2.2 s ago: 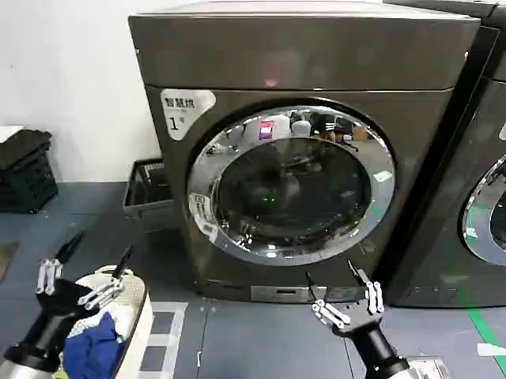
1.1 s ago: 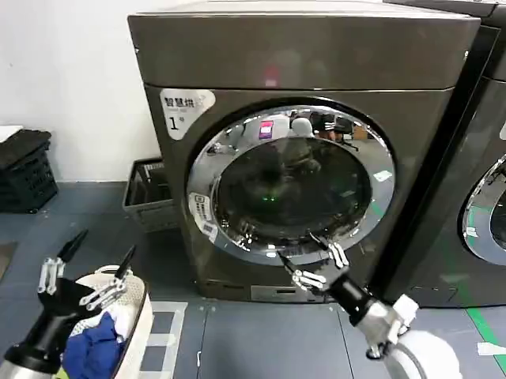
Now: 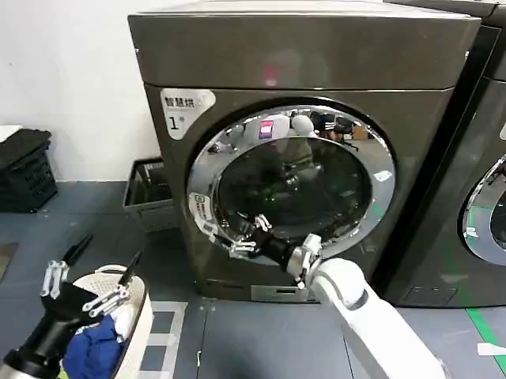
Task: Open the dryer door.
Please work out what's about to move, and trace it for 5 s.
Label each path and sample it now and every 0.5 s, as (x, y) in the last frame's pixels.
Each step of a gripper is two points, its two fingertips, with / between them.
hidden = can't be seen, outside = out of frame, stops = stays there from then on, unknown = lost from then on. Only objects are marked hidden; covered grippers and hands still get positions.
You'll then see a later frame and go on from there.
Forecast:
round glass dryer door: (290, 186) (290, 186) (290, 186) (290, 188) (289, 194) (289, 204) (292, 217) (299, 233) (308, 246) (312, 252) (323, 262)
robot's left gripper: (100, 243)/(142, 258) (100, 247)/(142, 262) (102, 248)/(143, 263) (81, 247)/(123, 257) (87, 221)/(124, 234) (109, 204)/(138, 218) (134, 196)/(157, 210) (171, 194)/(190, 211) (224, 215)/(237, 238) (252, 239)/(264, 264) (282, 251)/(292, 280)
robot's right gripper: (210, 230)/(229, 208) (196, 220)/(215, 198) (184, 225)/(201, 202) (188, 239)/(203, 214) (200, 267)/(209, 237) (210, 292)/(214, 259) (226, 326)/(223, 287) (257, 376)/(244, 329) outside/(276, 333) (347, 335)/(352, 292) (426, 296)/(452, 277)

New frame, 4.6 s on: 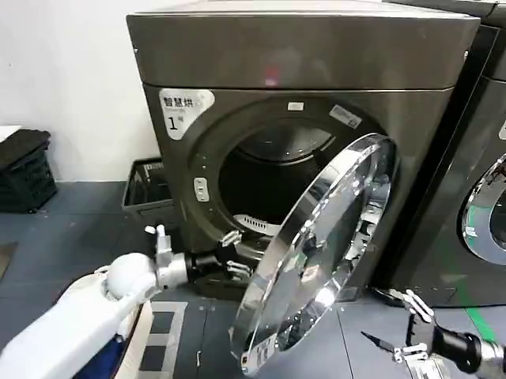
round glass dryer door: (314, 253) (329, 265) (393, 286) (449, 282) (467, 271) (481, 253) (480, 241) (478, 235) stops
robot's left gripper: (260, 243)/(272, 269) (289, 255)/(299, 284) (322, 267)/(335, 297) (359, 265)/(375, 298) (388, 264)/(406, 297) (413, 256)/(435, 289) (407, 233)/(430, 267) (351, 221)/(371, 253) (268, 227)/(282, 257) (187, 241)/(198, 269) (121, 273)/(125, 305)
robot's right gripper: (361, 331)/(370, 291) (460, 281)/(495, 270) outside outside outside outside outside outside outside outside outside

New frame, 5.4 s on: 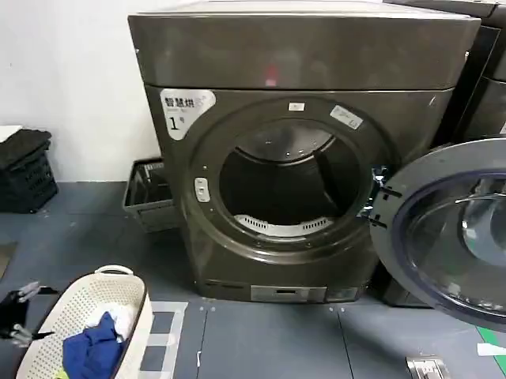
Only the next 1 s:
robot's left gripper: (68, 299)/(65, 335) (19, 314)/(9, 353) (15, 309)/(4, 348)

